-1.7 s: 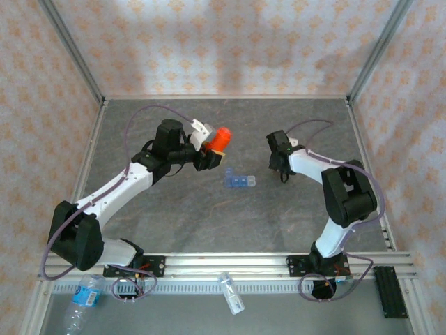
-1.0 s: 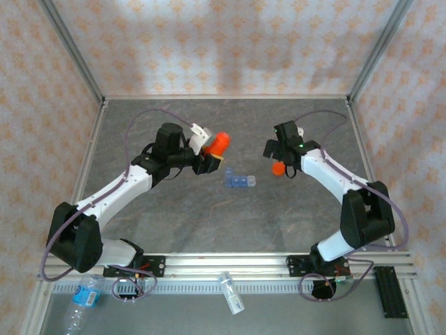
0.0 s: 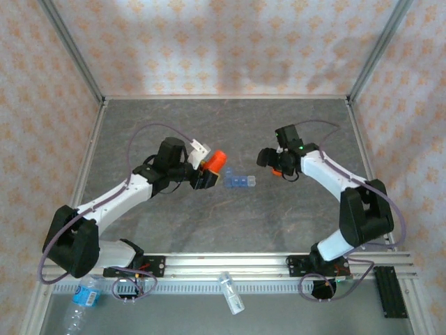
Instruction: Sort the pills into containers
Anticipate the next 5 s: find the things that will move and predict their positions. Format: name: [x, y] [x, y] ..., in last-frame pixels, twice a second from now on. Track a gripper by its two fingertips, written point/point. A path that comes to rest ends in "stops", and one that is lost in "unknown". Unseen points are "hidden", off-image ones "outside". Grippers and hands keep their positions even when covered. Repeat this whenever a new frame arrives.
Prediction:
orange pill bottle: [212, 165] [215, 174] [218, 183] [218, 187] [217, 188] [217, 187] [217, 186] stops
robot's left gripper: [212, 168]/[219, 176] [213, 178]/[221, 184] [216, 189]/[224, 195] [215, 193]/[223, 199] [214, 196]/[222, 201] [215, 193]/[223, 198] [213, 192]/[222, 198] [212, 190]/[221, 197] stops
robot's right gripper: [262, 161]/[279, 167] [254, 173]/[269, 176] [253, 173]/[269, 177] [252, 177]/[267, 180] stops

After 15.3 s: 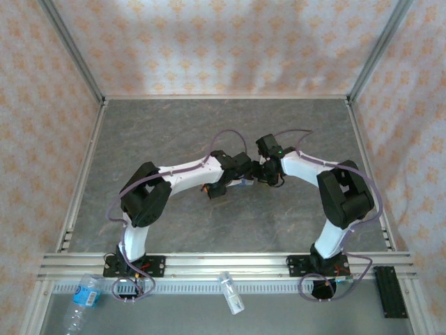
orange pill bottle: [217, 185] [215, 186] [214, 186] [214, 187] [217, 184] [218, 172] [218, 156] [220, 137] [228, 130] [231, 129] [232, 131]
robot's left gripper: [208, 179]/[212, 192] [206, 181]/[211, 192] [206, 183]/[212, 194] [206, 184]/[213, 195] [209, 183]/[217, 192] [210, 179]/[219, 188] [214, 155]/[225, 163] [219, 132]/[231, 141] [231, 126]/[242, 136] [232, 127]/[243, 137] [233, 129]/[244, 139]
robot's right gripper: [248, 178]/[262, 181] [248, 178]/[262, 181] [248, 177]/[262, 180] [248, 177]/[262, 180] [249, 177]/[262, 180] [248, 173]/[262, 176] [254, 153]/[271, 158] [272, 153]/[294, 158] [273, 167]/[291, 170] stops

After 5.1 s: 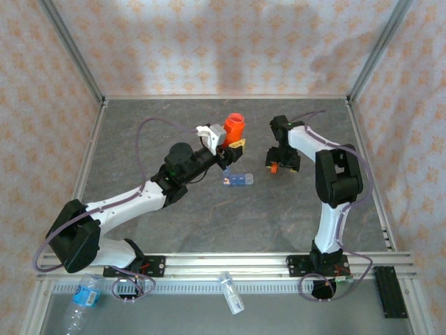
orange bottle cap: [274, 166] [281, 166] [292, 171] [289, 172] [283, 168] [269, 156] stops
robot's right gripper: [273, 167]/[290, 170] [280, 164]/[298, 169] [292, 166]/[308, 173] [289, 170]/[301, 176] [283, 167]/[286, 169] [268, 154]/[270, 156] [265, 155]/[274, 164] [274, 153]/[289, 161] [265, 156]/[283, 159] [260, 155]/[278, 156] [261, 158]/[276, 159]

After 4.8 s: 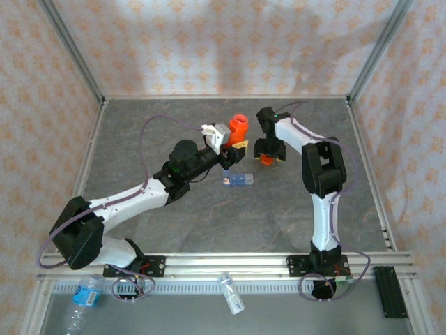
orange pill bottle: [236, 132] [236, 132] [236, 133] [235, 135] [235, 139] [236, 144] [236, 147] [238, 150] stops
orange bottle cap: [267, 158] [268, 158] [268, 158] [268, 158] [266, 144] [264, 130] [262, 124] [257, 129] [251, 139] [249, 141] [247, 144]
robot's left gripper: [237, 131]/[247, 141] [237, 131]/[247, 141] [236, 132]/[247, 142] [236, 134]/[246, 143] [232, 139]/[242, 149] [233, 142]/[243, 151] [236, 143]/[246, 153] [237, 145]/[246, 156] stops
robot's right gripper: [260, 158]/[277, 159] [262, 158]/[275, 159] [262, 158]/[274, 160] [264, 157]/[274, 158] [267, 130]/[278, 132] [263, 120]/[274, 123] [259, 123]/[269, 123] [255, 128]/[264, 128] [249, 138]/[257, 137] [245, 143]/[253, 142] [244, 145]/[252, 144]

